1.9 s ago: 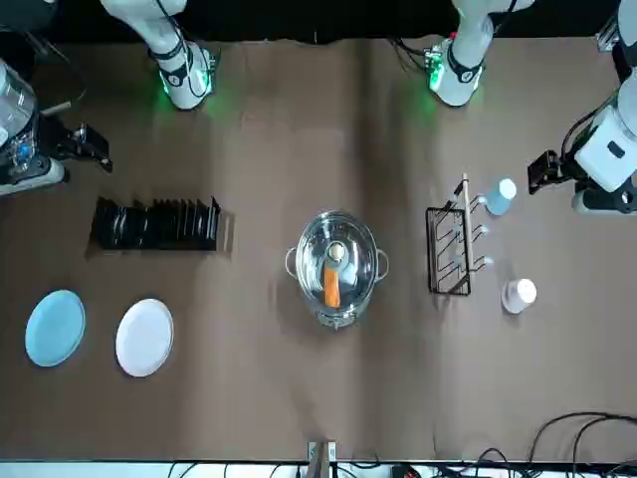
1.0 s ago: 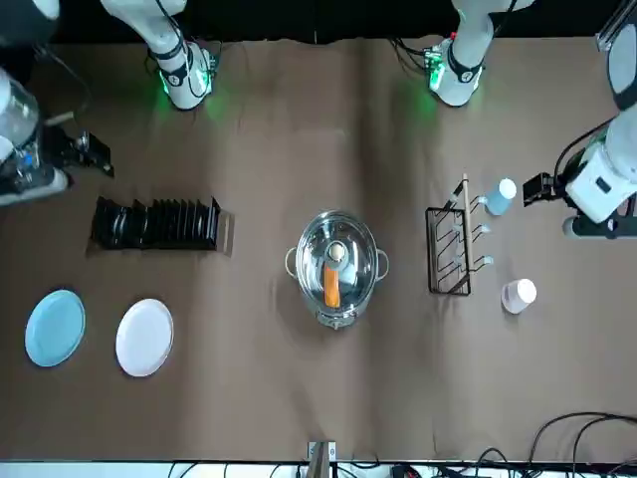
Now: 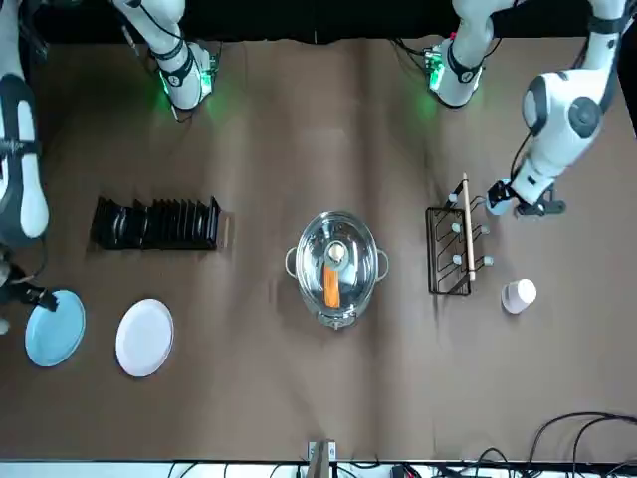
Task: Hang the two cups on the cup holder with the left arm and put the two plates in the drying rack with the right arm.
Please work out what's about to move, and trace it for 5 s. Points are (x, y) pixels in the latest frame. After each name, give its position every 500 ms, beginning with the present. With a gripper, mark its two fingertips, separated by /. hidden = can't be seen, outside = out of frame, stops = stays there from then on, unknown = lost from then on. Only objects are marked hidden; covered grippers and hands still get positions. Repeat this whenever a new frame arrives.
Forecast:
light blue plate: (55, 328) (55, 328) (55, 328) (56, 327) (65, 323) (70, 314) (72, 290) (79, 257) (86, 224) (94, 209) (102, 211)
light blue cup: (501, 196) (503, 197) (505, 197) (507, 197) (508, 197) (518, 200) (526, 206) (516, 214) (505, 221) (494, 228) (491, 231)
left gripper: (54, 310)/(56, 299) (51, 309)/(54, 299) (49, 308)/(51, 300) (47, 308)/(50, 301) (48, 311)/(51, 305) (44, 307)/(47, 301) (44, 287)/(46, 281) (60, 256)/(63, 250) (76, 225)/(79, 219) (87, 212)/(90, 206) (97, 219)/(99, 213)
right gripper: (494, 206)/(490, 193) (498, 202)/(493, 190) (502, 198)/(495, 188) (505, 195)/(498, 185) (505, 196)/(499, 186) (514, 199)/(509, 189) (523, 208)/(517, 198) (515, 220)/(509, 211) (506, 232)/(501, 224) (497, 240)/(491, 233) (495, 244)/(488, 236)

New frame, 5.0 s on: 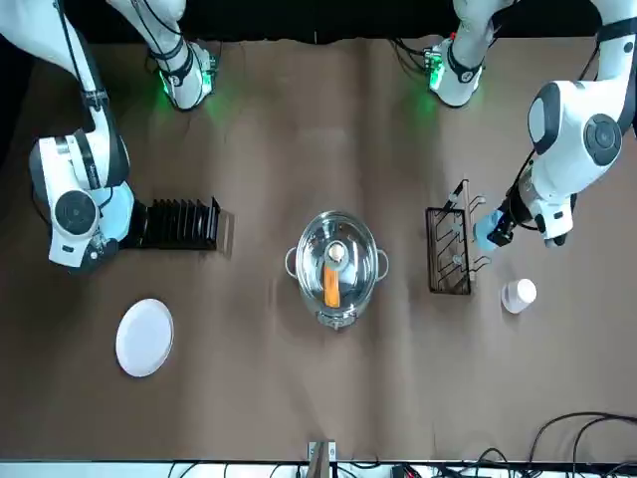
white plate: (144, 338) (144, 338) (144, 338) (144, 338) (144, 338) (144, 338) (144, 338) (144, 339) (138, 327) (126, 294) (114, 262)
light blue cup: (491, 231) (488, 234) (478, 235) stops
white cup: (519, 296) (519, 296) (519, 296) (519, 296) (519, 296) (519, 296) (519, 296) (521, 296) (520, 290) (516, 272) (512, 254)
left gripper: (97, 219)/(99, 213) (101, 229)/(104, 223) (107, 234)/(110, 228) (106, 236)/(111, 226) (114, 270)/(120, 261) (123, 307)/(128, 298) (127, 332)/(132, 324) (124, 336)/(129, 328) (115, 325)/(120, 318) (99, 294)/(102, 287) (83, 263)/(85, 256)
right gripper: (495, 244)/(488, 236) (492, 248)/(484, 241) (492, 254)/(484, 247) (516, 253)/(505, 245) (519, 265)/(510, 255) (521, 278)/(513, 266) (519, 290)/(514, 276) (518, 294)/(513, 282) (518, 292)/(512, 281) (519, 281)/(512, 270) (520, 269)/(511, 260)

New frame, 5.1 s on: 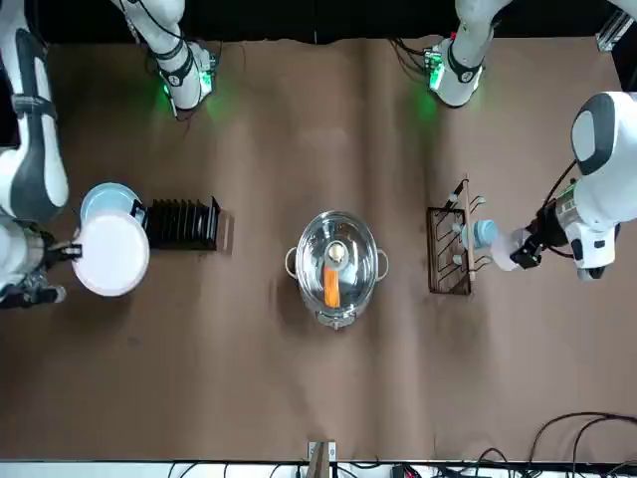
white plate: (110, 253) (96, 222) (107, 216) hidden hidden hidden hidden (132, 216) stops
white cup: (511, 249) (498, 256) (494, 258) (491, 261) (487, 264) stops
left gripper: (79, 255)/(81, 248) (81, 229)/(82, 222) (101, 223)/(103, 217) (114, 225)/(117, 219) (123, 229)/(126, 223) (130, 233)/(134, 227) (128, 236)/(134, 226) (115, 238)/(121, 228) (115, 228)/(118, 217) (115, 217)/(116, 206) (114, 209)/(113, 198)
right gripper: (521, 266)/(511, 257) (509, 273)/(499, 264) (503, 276)/(493, 266) (504, 280)/(493, 270) (508, 286)/(496, 276) (512, 284)/(501, 273) (516, 249)/(512, 235) (518, 213)/(516, 190) (518, 204)/(515, 180) (518, 195)/(515, 170) (519, 188)/(515, 162)

